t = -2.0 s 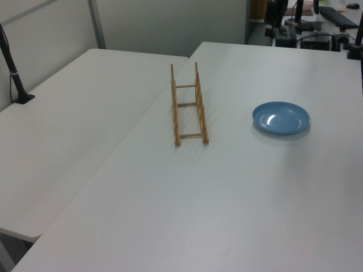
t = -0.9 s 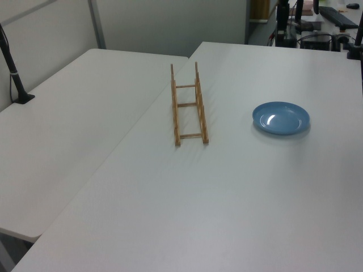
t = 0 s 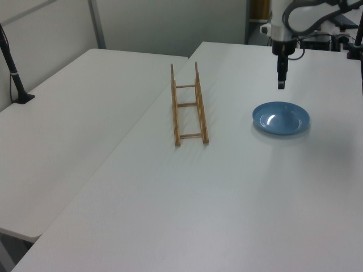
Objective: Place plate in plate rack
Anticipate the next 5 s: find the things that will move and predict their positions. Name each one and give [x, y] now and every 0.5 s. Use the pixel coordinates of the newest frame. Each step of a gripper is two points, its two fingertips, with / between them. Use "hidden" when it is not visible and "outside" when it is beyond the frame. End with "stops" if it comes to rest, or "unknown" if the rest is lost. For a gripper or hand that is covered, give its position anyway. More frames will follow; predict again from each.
blue plate: [281, 118] [281, 118] [281, 118] [272, 118] [271, 118] [271, 118] [270, 119] [269, 121] [264, 118] [258, 108] [244, 84]
gripper: [282, 77]/[282, 88] [282, 95]/[281, 106] [284, 104]/[280, 112] [277, 105]/[276, 107] [266, 78]/[266, 78] [274, 91]/[270, 96] [274, 105]/[271, 111] [274, 109]/[272, 112] [272, 107]/[271, 108] [266, 92]/[266, 93] [254, 70]/[254, 70]

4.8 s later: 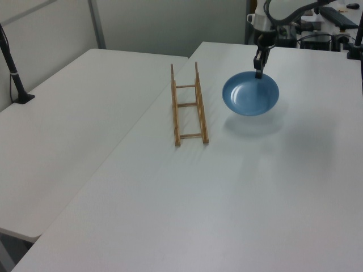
blue plate: [250, 94] [231, 64] [204, 52] [185, 62] [183, 72] [187, 84] [187, 87] stops
gripper: [259, 77]/[259, 78] [243, 47]/[242, 47] [220, 32]/[219, 33] [205, 45]/[203, 46] [204, 55]/[203, 56] [205, 61]/[202, 64] [213, 52]/[197, 67] [225, 48]/[202, 54] [261, 58]/[235, 61] [273, 45]/[253, 51] [274, 34]/[266, 43]

